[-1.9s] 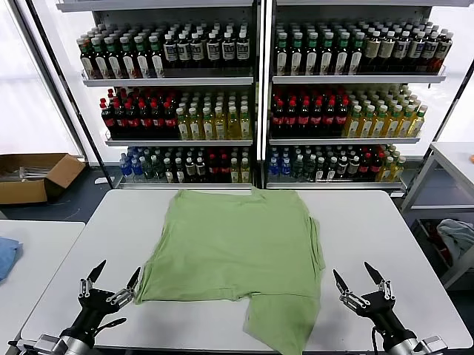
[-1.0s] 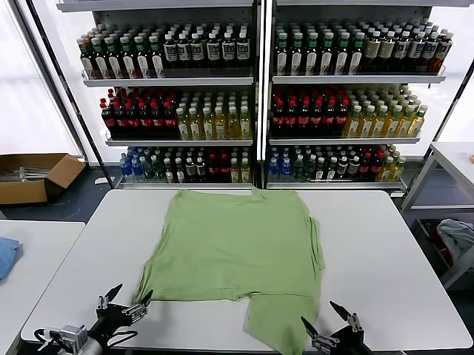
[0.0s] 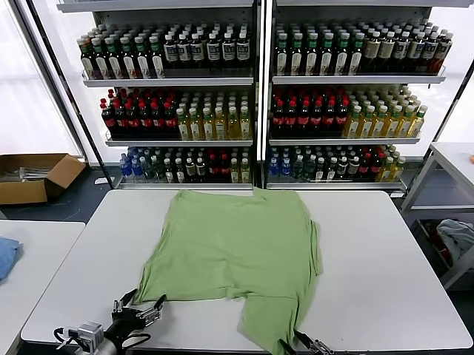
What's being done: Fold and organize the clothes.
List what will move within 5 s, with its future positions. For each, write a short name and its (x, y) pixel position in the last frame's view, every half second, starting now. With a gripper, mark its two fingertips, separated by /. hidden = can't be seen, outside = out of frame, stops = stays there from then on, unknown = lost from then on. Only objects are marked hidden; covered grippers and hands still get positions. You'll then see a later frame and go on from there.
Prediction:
green shirt: (238, 254) (238, 254) (238, 255) (239, 258) (241, 260) (242, 261) (242, 262) (243, 259) (243, 254) (246, 241) (247, 240)
robot's left gripper: (138, 292)/(164, 297) (148, 293)/(158, 295) (151, 292)/(153, 292) (150, 294)/(151, 295) (135, 297)/(151, 300) (139, 301)/(157, 304) (149, 305)/(151, 305) (150, 291)/(152, 291) (161, 270)/(163, 271) (166, 242)/(168, 242) (162, 233)/(172, 234)
robot's right gripper: (292, 336)/(283, 342) (287, 339)/(285, 340) (292, 337)/(290, 338) (307, 337)/(305, 339) (314, 336)/(312, 337) (316, 337)/(314, 338) (316, 338)/(314, 339) (311, 328)/(309, 329) (313, 288)/(311, 289) (313, 249)/(311, 250) (318, 239)/(307, 241)

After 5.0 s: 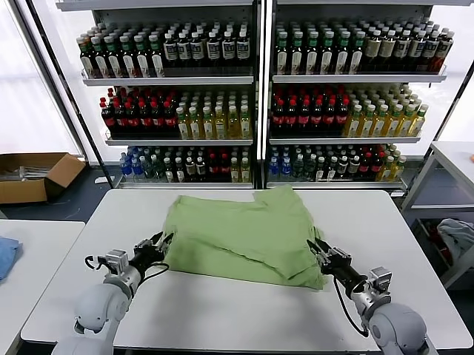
green shirt: (247, 240) (246, 240) (245, 240) (245, 240) (244, 244) (241, 259) (241, 271) (242, 274) stops
robot's left gripper: (162, 233)/(172, 234) (145, 244)/(170, 246) (150, 251)/(175, 253) (157, 252)/(168, 254) (160, 258)/(162, 259) (151, 275)/(153, 275) (145, 294)/(150, 295) (130, 296)/(152, 299) (113, 271)/(144, 277) (125, 244)/(152, 252) (146, 225)/(168, 231)
robot's right gripper: (318, 239)/(307, 241) (331, 257)/(305, 264) (323, 280)/(307, 284) (314, 284)/(312, 285) (317, 287)/(315, 287) (319, 300)/(317, 300) (322, 323)/(320, 323) (338, 312)/(323, 317) (355, 265)/(327, 274) (339, 233)/(314, 242) (312, 210)/(290, 216)

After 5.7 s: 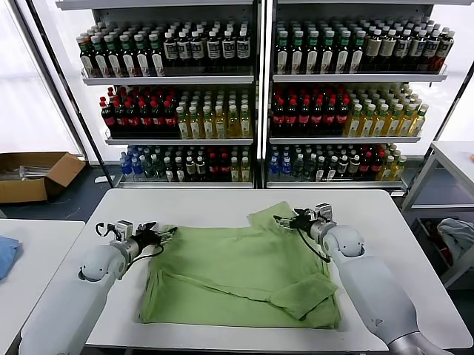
green shirt: (244, 274) (244, 274) (243, 274) (243, 274) (243, 281) (244, 294) (244, 294) (244, 294) (244, 294) (231, 291) (196, 286)
robot's left gripper: (156, 224)/(176, 229) (167, 232)/(175, 234) (170, 230)/(171, 230) (165, 222)/(167, 222) (163, 237)/(164, 237) (158, 272)/(161, 273) (138, 276)/(157, 281) (133, 282)/(162, 283) (142, 292)/(161, 290) (153, 293)/(156, 293) (110, 276)/(112, 276)
robot's right gripper: (295, 211)/(275, 217) (287, 214)/(278, 217) (283, 209)/(282, 210) (290, 209)/(289, 209) (306, 232)/(304, 232) (318, 271)/(316, 272) (360, 267)/(341, 270) (399, 263)/(368, 265) (410, 263)/(377, 264) (410, 263)/(378, 263) (407, 258)/(375, 259)

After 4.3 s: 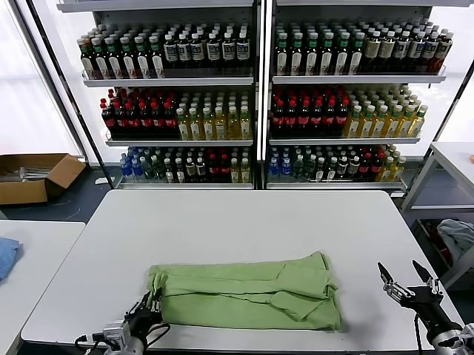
green shirt: (244, 294) (210, 288) (175, 283) (141, 277) (159, 280) (169, 284) (173, 286) stops
robot's left gripper: (152, 294)/(161, 293) (140, 287)/(141, 286) (60, 255)/(62, 255) (73, 233)/(75, 233) (118, 236)/(120, 236) (155, 249)/(156, 249) (188, 267)/(190, 267) (207, 275)/(220, 276) (170, 255)/(200, 260) (170, 262)/(199, 267) (192, 273)/(221, 282)
robot's right gripper: (411, 262)/(379, 263) (409, 260)/(377, 261) (405, 257)/(373, 258) (403, 260)/(371, 261) (388, 266)/(357, 267) (377, 273)/(346, 275) (373, 271)/(342, 273) (376, 270)/(346, 272) (374, 271)/(343, 274) (378, 271)/(347, 273) (380, 270)/(349, 272)

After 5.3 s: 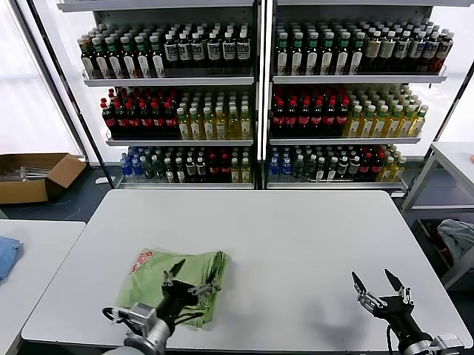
green shirt: (173, 286) (173, 286) (173, 286) (174, 286) (174, 286) (155, 282) (98, 271) (60, 259) (97, 258) (147, 260) (169, 266)
robot's left gripper: (187, 263)/(217, 272) (136, 253)/(166, 254) (128, 266)/(156, 263) (131, 274)/(157, 270) (142, 275)/(153, 273) (135, 271)/(138, 271) (65, 252)/(68, 251) (18, 227)/(22, 227) (86, 228)/(90, 228) (173, 243)/(176, 242) (212, 247)/(220, 245)
robot's right gripper: (384, 271)/(353, 273) (380, 272)/(350, 274) (381, 273)/(351, 275) (381, 273)/(350, 275) (382, 273)/(351, 275) (382, 271)/(351, 273) (381, 268)/(350, 270) (387, 266)/(356, 267) (391, 264)/(359, 265) (394, 268)/(361, 269) (375, 270)/(343, 272)

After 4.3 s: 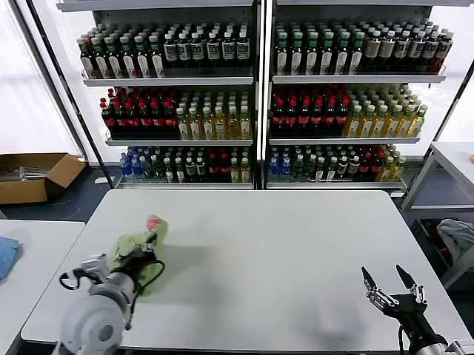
green shirt: (139, 258) (160, 264) (181, 269) (199, 274) (199, 273) (209, 273) (239, 275) (249, 275) (253, 275) stops
robot's left gripper: (144, 236)/(147, 235) (203, 246)/(206, 245) (211, 244)/(227, 238) (172, 231)/(197, 222) (154, 229)/(180, 222) (153, 231)/(180, 223) (152, 232)/(179, 223) (157, 234)/(184, 226) (156, 237)/(182, 229) stops
robot's right gripper: (395, 266)/(362, 267) (386, 268)/(353, 270) (352, 271)/(322, 273) (281, 272)/(254, 276) (244, 274)/(227, 278) (245, 276)/(243, 277) (282, 275)/(280, 276) (302, 261)/(290, 267) (292, 256)/(267, 266) (288, 256)/(262, 265) (269, 258)/(243, 267)

